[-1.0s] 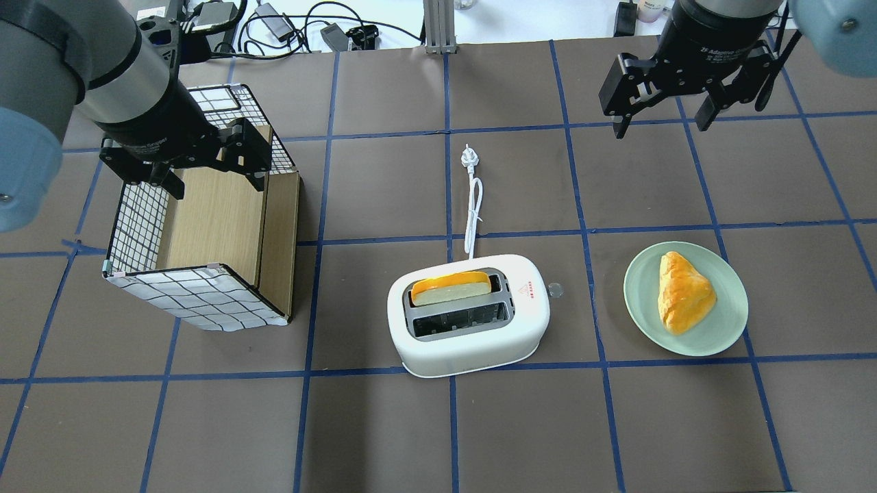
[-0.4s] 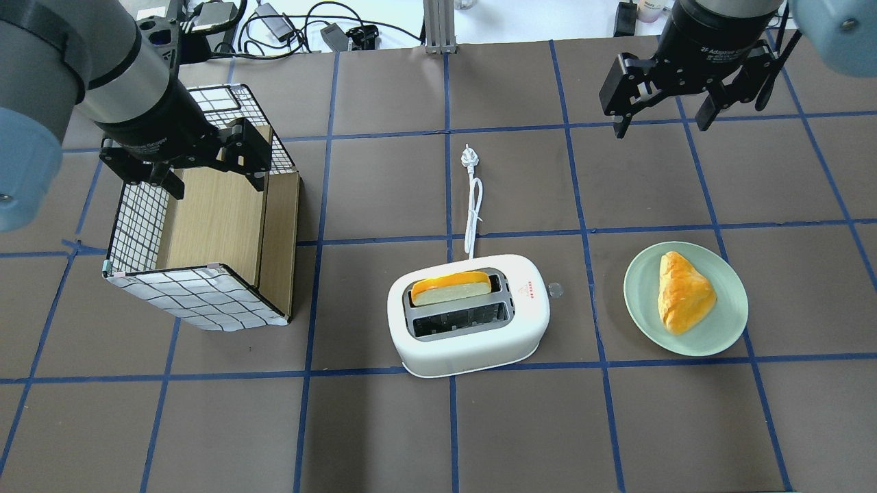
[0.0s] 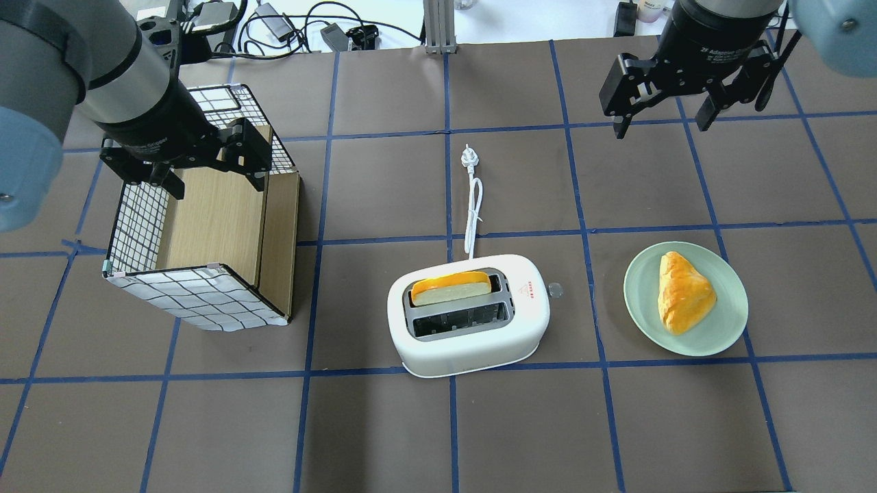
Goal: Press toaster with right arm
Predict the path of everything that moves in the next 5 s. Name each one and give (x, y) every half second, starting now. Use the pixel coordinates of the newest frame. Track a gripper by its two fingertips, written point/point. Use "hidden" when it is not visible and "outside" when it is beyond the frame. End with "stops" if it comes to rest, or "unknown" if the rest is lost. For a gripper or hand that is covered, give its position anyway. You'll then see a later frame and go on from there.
robot's right gripper: (620, 134)/(696, 127) (620, 146)/(696, 140) (613, 156)/(689, 153) (587, 191)/(654, 195) (596, 255)/(615, 257) (588, 289)/(588, 289) (565, 282)/(565, 282) (561, 271)/(562, 271) (558, 289)/(558, 290) (557, 293)/(557, 293) (555, 300)/(556, 300)

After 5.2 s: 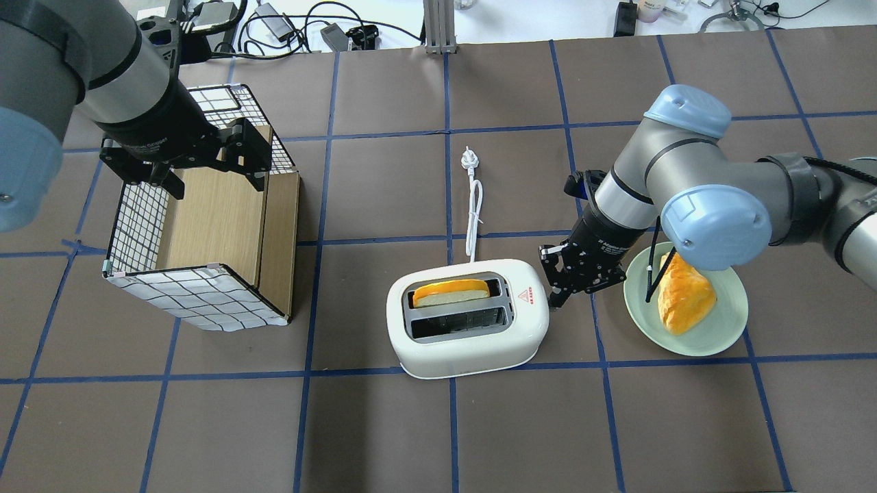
robot's right gripper: (555, 302)/(555, 302) (554, 310)/(554, 310) (554, 312)/(554, 312) (559, 284)/(559, 284) (577, 256)/(577, 256) (617, 187)/(618, 187) (629, 142)/(644, 143) (615, 93)/(682, 94) (616, 101)/(690, 101) (622, 130)/(698, 129) (622, 126)/(697, 123)

